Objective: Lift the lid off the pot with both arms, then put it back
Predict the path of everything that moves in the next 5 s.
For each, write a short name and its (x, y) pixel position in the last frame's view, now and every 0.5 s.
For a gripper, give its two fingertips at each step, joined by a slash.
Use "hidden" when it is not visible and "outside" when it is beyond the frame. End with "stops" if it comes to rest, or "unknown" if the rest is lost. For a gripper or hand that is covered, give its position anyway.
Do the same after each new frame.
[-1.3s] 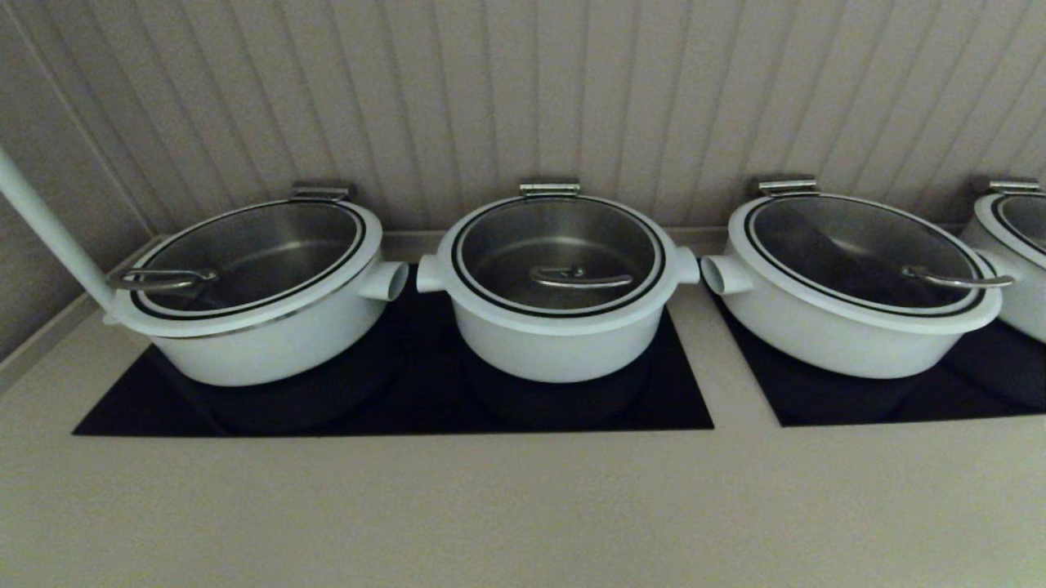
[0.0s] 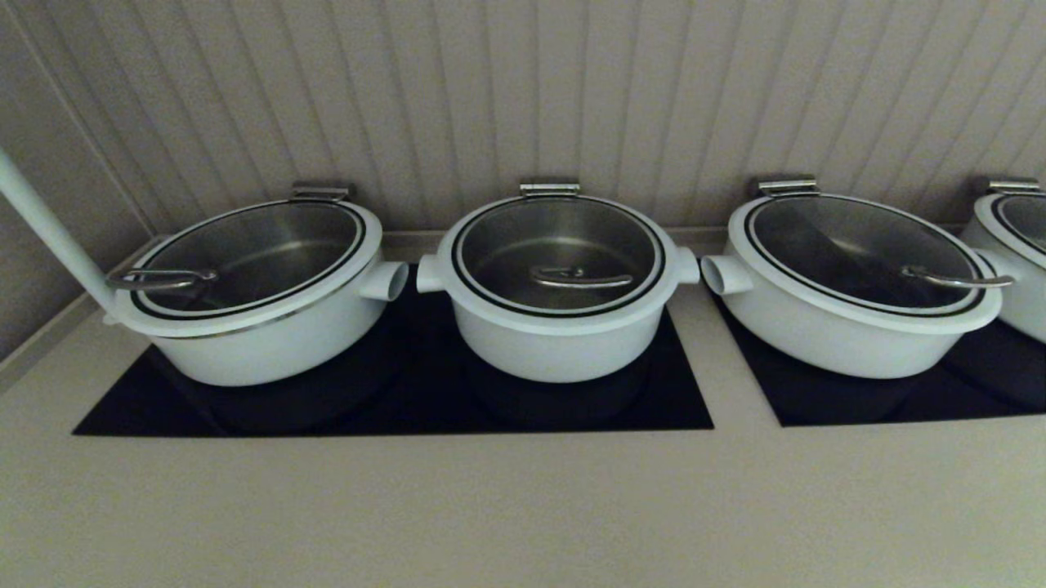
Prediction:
robot's right gripper: outside outside outside outside outside outside outside outside outside outside (1040, 283)/(1041, 280)

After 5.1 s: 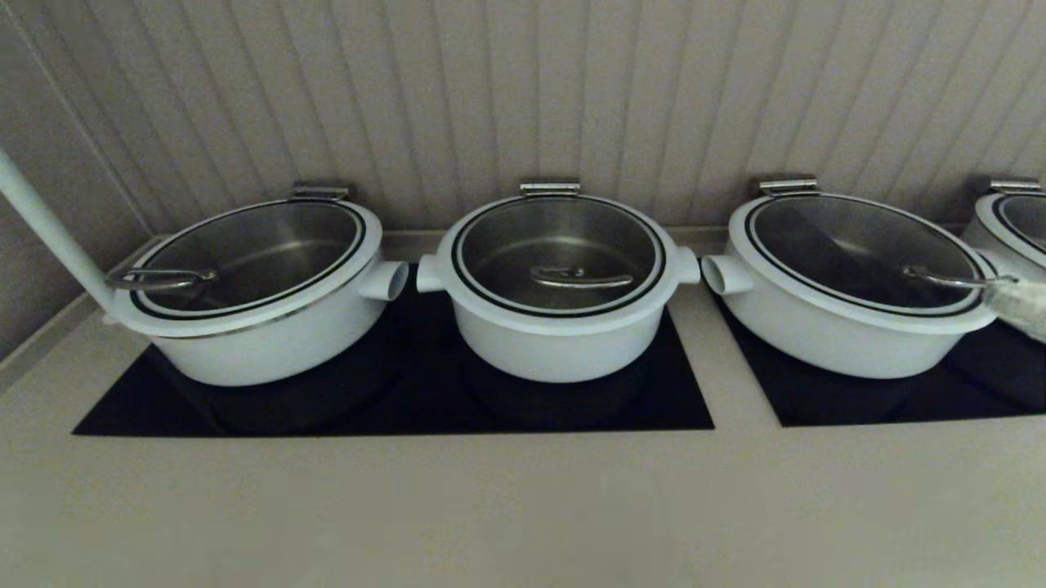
white-rimmed glass lid with metal handle: (557, 260) (557, 260) (557, 260) (557, 260) (557, 260) (558, 258) (559, 247) (559, 235) (560, 232) stops
robot's right gripper: (974, 276)/(975, 274) (765, 313)/(765, 310) (660, 330)/(661, 328) (619, 294)/(621, 293) (581, 289)/(583, 288) (576, 278)/(577, 276) (577, 245)/(579, 243) (576, 215)/(578, 214) (577, 200)/(579, 199) stops

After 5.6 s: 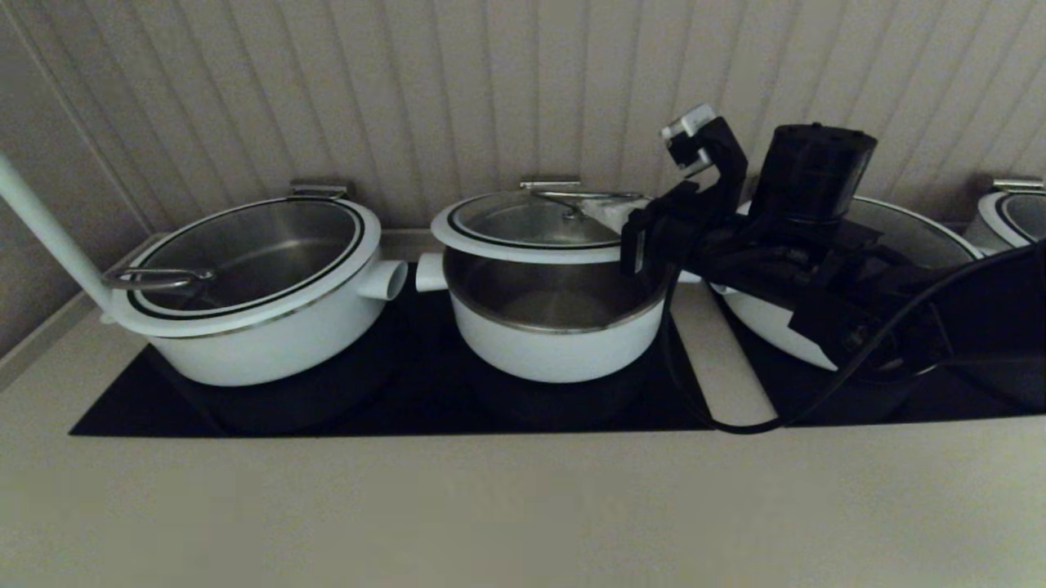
robot's left gripper: outside outside (15, 543)/(19, 547) (217, 402)/(219, 405) (364, 348)/(366, 350) (454, 351)/(456, 353) (494, 320)/(497, 321) (510, 286)/(513, 286) (511, 247)/(513, 247) (513, 253)/(516, 254) (514, 257)/(516, 257)
robot's right gripper: (582, 194)/(584, 192) (582, 195)/(584, 193) (581, 195)/(584, 194) (580, 196)/(582, 195) (575, 192)/(578, 191) (571, 183)/(574, 182) (570, 182)/(573, 181) (571, 181)/(573, 180) (573, 179)/(575, 178) (585, 191)/(587, 189) (615, 192)/(617, 191)

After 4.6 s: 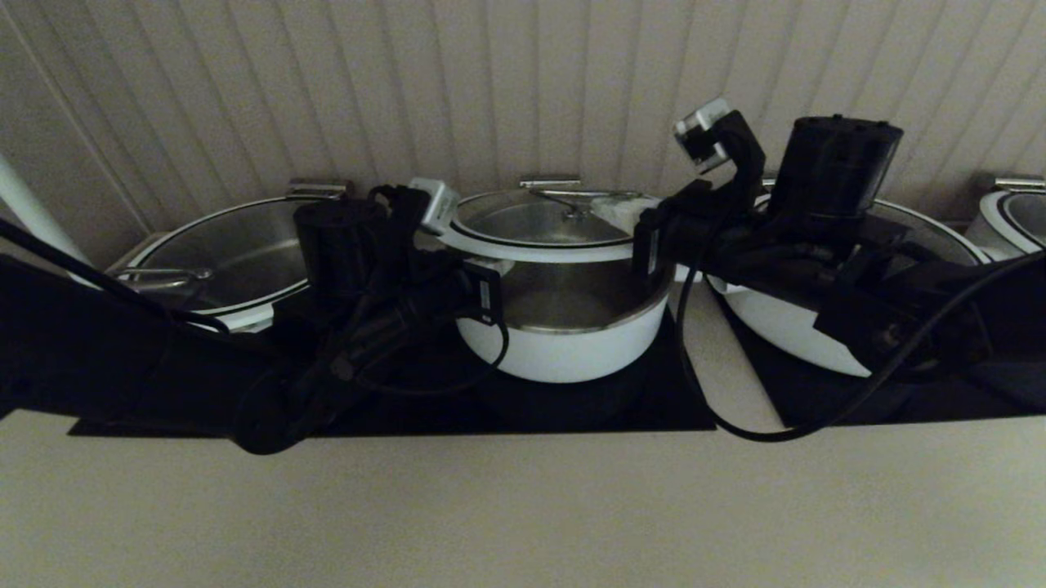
robot's left gripper: (514, 254)/(516, 254) (515, 257)/(517, 257) (515, 257)/(517, 258) (514, 256)/(516, 256) (513, 254)/(515, 255) (511, 254)/(513, 254) (502, 255)/(504, 256) (493, 258)/(495, 259) (499, 251)/(501, 251) stops
robot's right gripper: (589, 194)/(591, 193) (626, 194)/(628, 192) (705, 272)/(707, 269) (744, 379)/(746, 377) (725, 364)/(727, 362) (714, 335)/(716, 333) (692, 309)/(694, 308) (693, 323)/(695, 322) (693, 292)/(695, 291) (684, 263)/(685, 262) (675, 248)/(677, 247)

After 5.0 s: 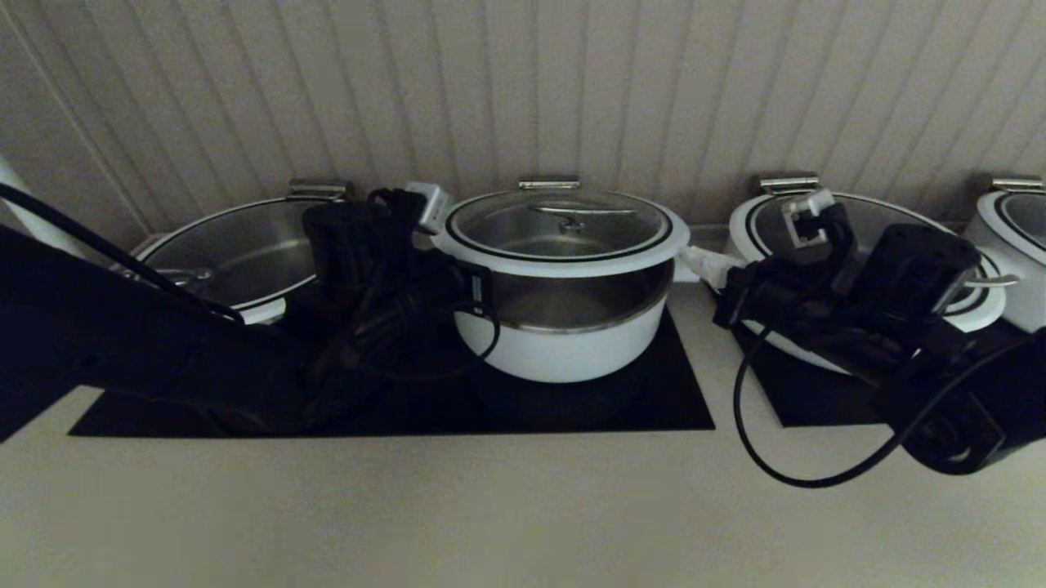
white-rimmed glass lid with metal handle: (562, 232) (562, 230) (562, 228) (562, 227) (562, 225) (562, 218) (562, 212) (562, 207) (562, 203) (563, 199) (564, 194)
robot's left gripper: (501, 251)/(503, 251) (502, 244)/(504, 244) (501, 242)/(503, 242) (500, 240)/(502, 241) (499, 240)/(501, 240) (495, 239)/(497, 240) (486, 255)/(488, 256) (477, 259)/(479, 259) (435, 268)/(437, 269) (281, 290)/(284, 291) (123, 357)/(128, 357)
robot's right gripper: (675, 248)/(677, 247) (668, 271)/(669, 270) (657, 254)/(659, 253) (645, 239)/(647, 239) (635, 231)/(637, 230) (631, 214)/(633, 214) (630, 207)/(632, 206) (632, 201)/(634, 200) (632, 199)/(634, 198) (634, 192)/(636, 192) (636, 189)/(638, 188)

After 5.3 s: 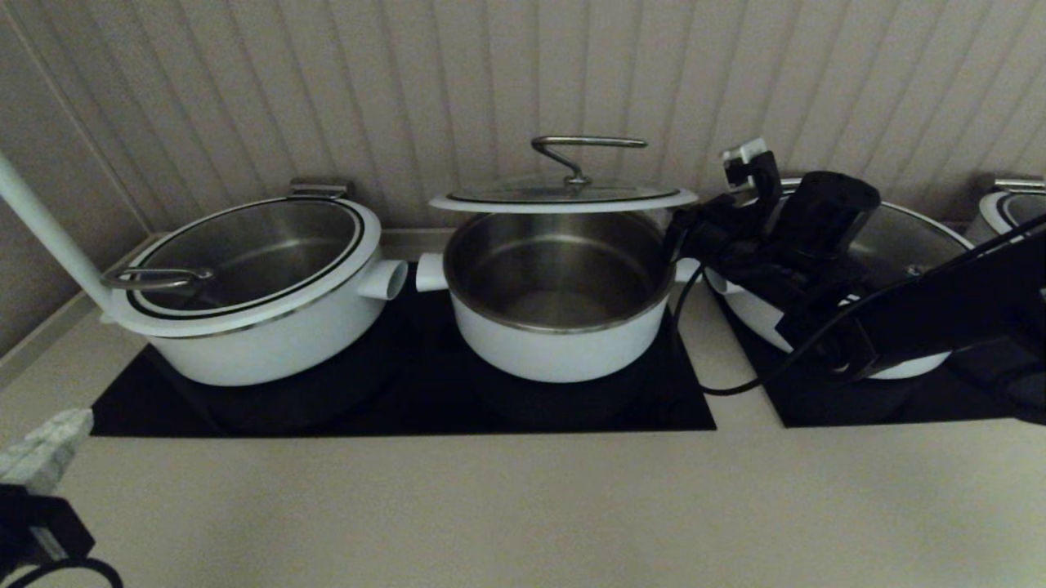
white-rimmed glass lid with metal handle: (564, 191) (565, 184) (565, 183) (565, 183) (565, 180) (565, 176) (565, 173) (566, 173) (567, 169) stops
robot's left gripper: (72, 412)/(77, 412) outside outside outside outside outside outside stops
robot's right gripper: (637, 185)/(639, 184) (639, 179)/(641, 178) (639, 179)/(641, 178) (639, 179)/(641, 178) (640, 176)/(642, 176) (642, 171)/(644, 170) (643, 168)/(645, 168) (643, 169)/(645, 168) (646, 160)/(648, 159) (651, 157)/(653, 156) (662, 151)/(665, 150)

